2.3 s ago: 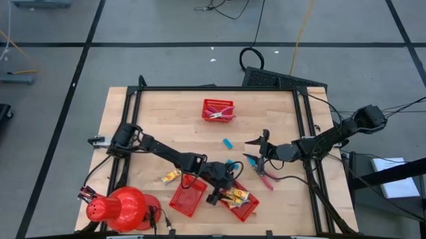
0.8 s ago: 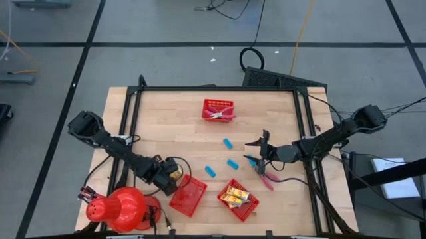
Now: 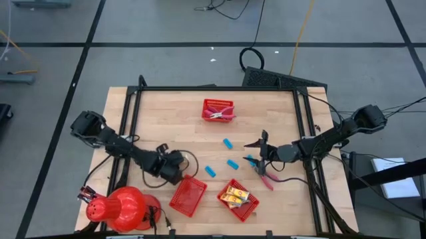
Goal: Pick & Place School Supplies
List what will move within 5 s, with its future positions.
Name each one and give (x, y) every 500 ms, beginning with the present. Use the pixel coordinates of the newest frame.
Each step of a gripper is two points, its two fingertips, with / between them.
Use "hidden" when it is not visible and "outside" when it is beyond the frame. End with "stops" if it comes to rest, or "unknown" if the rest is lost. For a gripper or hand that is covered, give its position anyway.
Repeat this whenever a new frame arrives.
yellow glue stick pack: (181, 161) (207, 143) (216, 145) (225, 146) (231, 147) (234, 153) (235, 162) (234, 178) (233, 191) stops
robot's left gripper: (178, 159)/(179, 162) (206, 144)/(207, 146) (219, 142)/(219, 145) (226, 145)/(227, 148) (231, 148)/(231, 151) (231, 149)/(231, 152) (223, 148)/(223, 162) (216, 146)/(218, 159) (214, 141)/(216, 154) stops
robot's right gripper: (242, 156)/(244, 146) (240, 154)/(241, 143) (233, 152)/(234, 142) (228, 151)/(228, 141) (228, 151)/(228, 145) (229, 155)/(228, 152) (231, 163)/(230, 160) (240, 183)/(239, 179) (231, 195)/(230, 191) (232, 196)/(229, 185) (234, 184)/(233, 172)

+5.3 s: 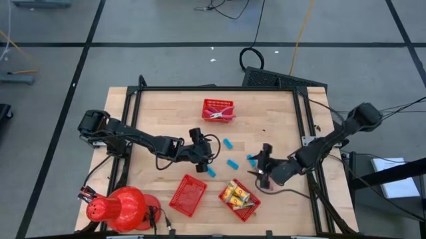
pink-handled pliers: (266, 177) (265, 176) (265, 176) (264, 176) (257, 165) (245, 147) (234, 129) (222, 109) (214, 104) (216, 106) (217, 109)
robot's left gripper: (211, 140)/(214, 153) (211, 140)/(213, 153) (210, 140)/(213, 153) (210, 140)/(213, 153) (210, 140)/(212, 153) (202, 132)/(206, 146) (178, 128)/(182, 142) (173, 124)/(176, 136) stops
robot's right gripper: (247, 171)/(249, 160) (267, 175)/(269, 165) (268, 180)/(270, 171) (265, 174)/(265, 173) (257, 162)/(258, 161) (240, 138)/(240, 137) (232, 124)/(233, 123) (221, 108)/(221, 106) (215, 101)/(215, 99) (218, 104)/(218, 103) (219, 106)/(219, 104)

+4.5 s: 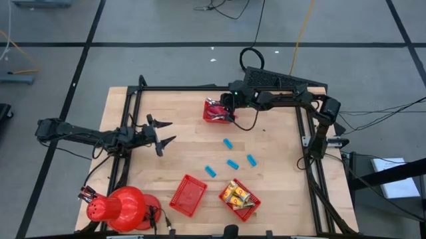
blue eraser: (228, 143) (228, 143) (228, 143) (228, 143) (228, 143) (228, 143) (228, 143) (228, 143) (227, 144) (217, 160) (207, 169)
robot's left gripper: (173, 124)/(177, 136) (173, 123)/(177, 135) (173, 123)/(177, 135) (173, 123)/(177, 135) (173, 124)/(177, 136) (173, 124)/(177, 136) (173, 125)/(177, 137) (173, 125)/(177, 137) (173, 125)/(177, 137) (173, 125)/(177, 137) (178, 140)/(178, 152)
robot's right gripper: (218, 104)/(218, 103) (219, 106)/(219, 104) (217, 109)/(217, 104) (221, 138)/(220, 129) (225, 142)/(228, 134) (227, 144)/(229, 136) (225, 150)/(228, 142) (228, 148)/(229, 142) (228, 147)/(229, 145) (218, 160)/(218, 158) (206, 169)/(206, 166)

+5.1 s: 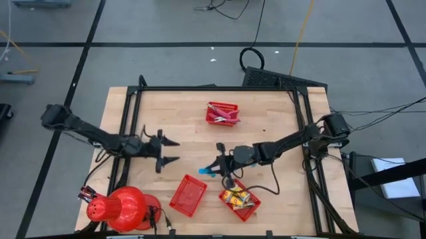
blue eraser: (205, 171) (201, 185) (192, 192) (190, 188) stops
robot's left gripper: (180, 144)/(180, 157) (192, 152)/(193, 165) (189, 152)/(191, 165) (189, 152)/(191, 165) (189, 152)/(191, 165) (189, 151)/(191, 165) (189, 151)/(191, 165) (187, 148)/(190, 161) (173, 140)/(177, 153) stops
robot's right gripper: (206, 171)/(206, 169) (203, 190)/(203, 188) (194, 193)/(194, 191) (196, 195)/(191, 184) (204, 177)/(203, 167) (211, 173)/(211, 163) (209, 178)/(209, 168) (209, 179)/(209, 170) (210, 176)/(210, 170) (208, 168)/(208, 166) (201, 171)/(200, 169)

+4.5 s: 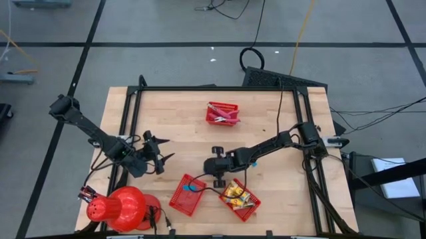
blue eraser: (251, 160) hidden hidden hidden hidden (251, 160) (251, 160) (251, 160) (247, 159) (236, 158) (213, 167)
robot's left gripper: (170, 141)/(175, 153) (170, 141)/(175, 153) (170, 140)/(175, 152) (171, 140)/(176, 152) (179, 144)/(183, 157) (197, 145)/(198, 158) (202, 142)/(203, 155) (201, 143)/(202, 156) (200, 142)/(201, 155) (196, 139)/(199, 152) (186, 131)/(190, 143)
robot's right gripper: (208, 168)/(208, 166) (201, 171)/(200, 169) (197, 190)/(196, 188) (196, 192)/(193, 181) (198, 183)/(196, 171) (220, 166)/(221, 154) (245, 156)/(248, 146) (250, 162)/(253, 153) (248, 163)/(250, 158) (239, 160)/(239, 158) (212, 168)/(212, 166)

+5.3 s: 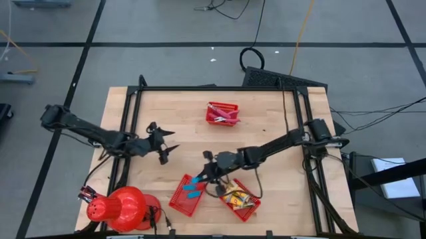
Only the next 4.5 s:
blue eraser: (197, 179) (190, 191) stops
robot's right gripper: (197, 180)/(197, 178) (191, 189)/(190, 187) (192, 191)/(189, 182) (198, 176)/(196, 165) (228, 167)/(228, 156) (234, 167)/(236, 157) (232, 168)/(234, 159) (232, 161)/(232, 159) (222, 157)/(222, 157) (230, 164)/(229, 158)

